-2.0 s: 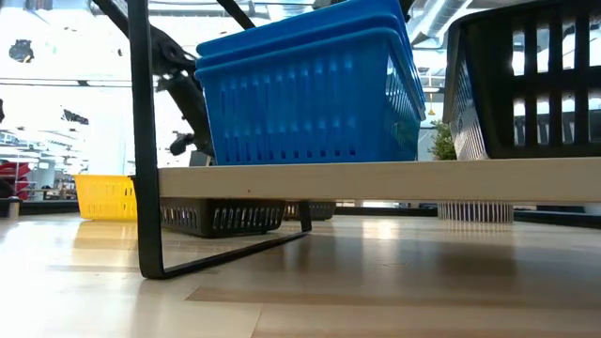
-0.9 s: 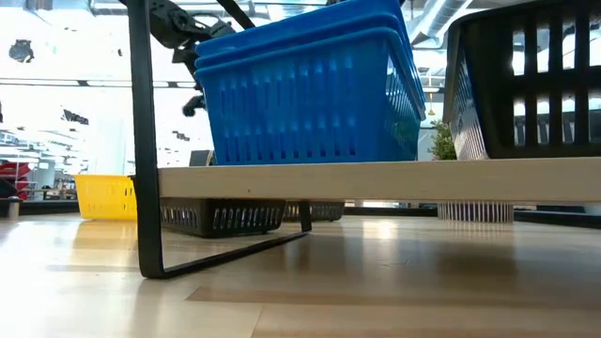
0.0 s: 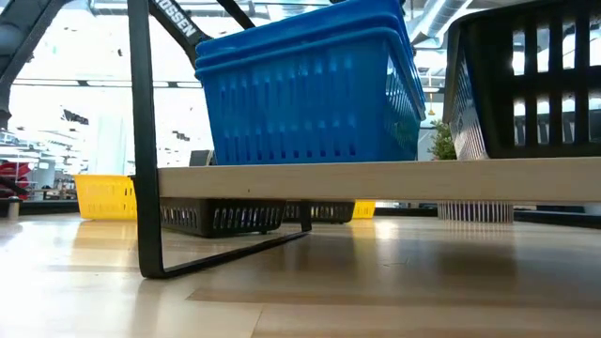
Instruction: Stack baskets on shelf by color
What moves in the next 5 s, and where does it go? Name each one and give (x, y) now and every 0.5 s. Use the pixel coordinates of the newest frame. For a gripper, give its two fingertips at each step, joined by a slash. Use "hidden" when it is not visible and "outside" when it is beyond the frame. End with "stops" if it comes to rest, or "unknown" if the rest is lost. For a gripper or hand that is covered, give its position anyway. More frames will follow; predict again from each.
yellow basket: (338, 197) (338, 197) (338, 197) (338, 197) (346, 197) hidden (399, 33) hidden hidden hidden hidden
black basket: (309, 198) (309, 198) (309, 198) (309, 198) (250, 175) (268, 197) stops
robot's left gripper: (310, 146)/(310, 146) (259, 79)/(259, 78) (201, 32)/(206, 15) (176, 29)/(182, 12) (175, 34)/(182, 18) (175, 35)/(182, 18) (175, 35)/(182, 18) (175, 35)/(182, 18) (174, 36)/(181, 18) (172, 37)/(179, 20) (168, 41)/(175, 25)
robot's right gripper: (324, 73)/(334, 82) (354, 135)/(357, 133) (359, 187)/(359, 181) (349, 193)/(345, 187) (354, 207)/(352, 202) (340, 160)/(340, 160) (397, 8)/(397, 8) outside outside outside outside

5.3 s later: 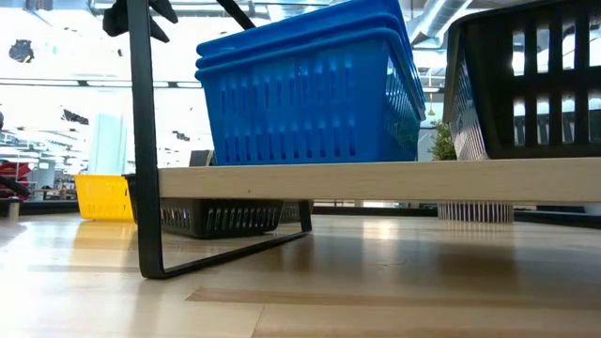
robot's left gripper: (168, 41)/(175, 25) (168, 41)/(175, 25) (169, 41)/(177, 24) (167, 42)/(175, 27) (168, 43)/(176, 27) (168, 43)/(176, 27) (166, 55)/(175, 41) stops

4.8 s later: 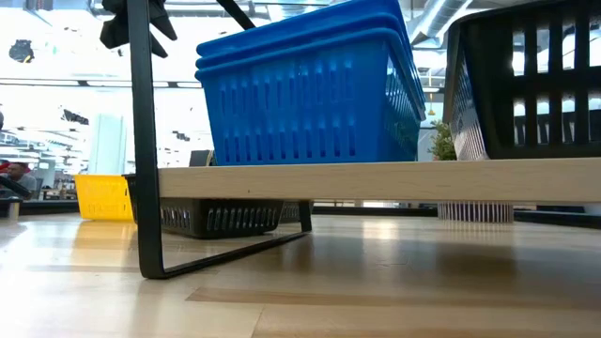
yellow basket: (118, 196) (118, 196) (118, 196) (118, 196) (119, 195) (123, 189) (136, 159) (178, 59) (198, 57) (226, 32) (226, 30)
robot's left gripper: (165, 56)/(174, 41) (155, 64)/(163, 50) (122, 107)/(131, 96) (109, 121)/(110, 110) (110, 165)/(103, 167) (94, 193)/(91, 195) (118, 159)/(118, 159) (147, 39)/(147, 39) (171, 56)/(171, 56) (188, 31)/(188, 31) (183, 30)/(183, 30)
robot's right gripper: outside outside (300, 38)/(311, 48) (289, 57)/(298, 66) (291, 61)/(299, 68) (300, 66)/(309, 73) (293, 63)/(300, 71) (261, 29)/(268, 43) (262, 33)/(269, 46) (264, 49)/(271, 61) (261, 43)/(268, 53)

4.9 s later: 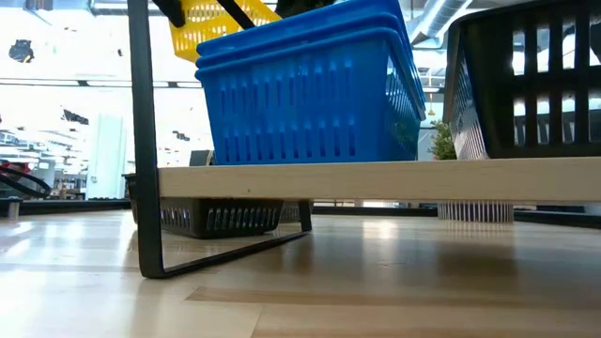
yellow basket: (225, 30) (229, 28) (246, 21) hidden hidden hidden hidden hidden hidden hidden hidden
robot's left gripper: (181, 29)/(181, 29) (186, 30)/(186, 30) (210, 23)/(210, 23) outside outside outside outside outside stops
robot's right gripper: (262, 43)/(269, 53) (268, 51)/(275, 61) (278, 62)/(278, 63) (299, 52)/(299, 52) outside outside outside outside outside outside outside

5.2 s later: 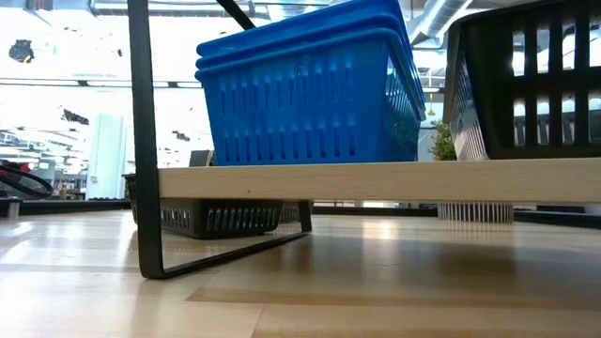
black basket: (268, 197) (268, 197) (268, 197) (268, 197) (286, 161) (377, 15) (454, 0) (526, 7) (545, 35) (547, 43) (549, 52)
robot's right gripper: outside outside (325, 105)/(338, 117) (284, 175)/(299, 181) (298, 199)/(303, 200) (326, 105)/(327, 105) outside (541, 16)/(540, 20) (559, 52)/(557, 56) (545, 49)/(543, 53) (543, 66)/(540, 72)

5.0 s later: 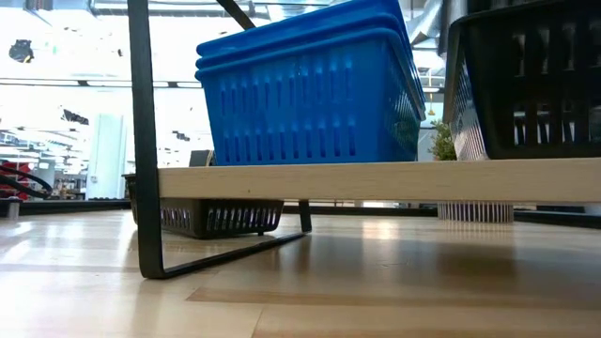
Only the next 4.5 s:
black basket: (207, 205) (207, 205) (207, 205) (207, 205) (207, 205) (229, 203) (239, 202) (247, 201) (248, 201) (255, 200)
black basket: (549, 52) (560, 54) (568, 56) stops
black basket: (549, 83) (561, 77) (570, 73) stops
robot's left gripper: outside outside outside (125, 37)/(132, 17) (71, 161)/(81, 141) (168, 216)/(169, 215) (242, 204)/(243, 203) (240, 181)/(240, 181) (235, 168)/(235, 167) (233, 167)/(233, 167)
robot's right gripper: (543, 66)/(540, 72) (576, 80)/(567, 97) outside/(474, 40) outside/(395, 16) outside/(391, 26) (383, 6)/(384, 32) (356, 76)/(364, 89) (305, 157)/(320, 169) (291, 189)/(305, 199) (297, 193)/(298, 193)

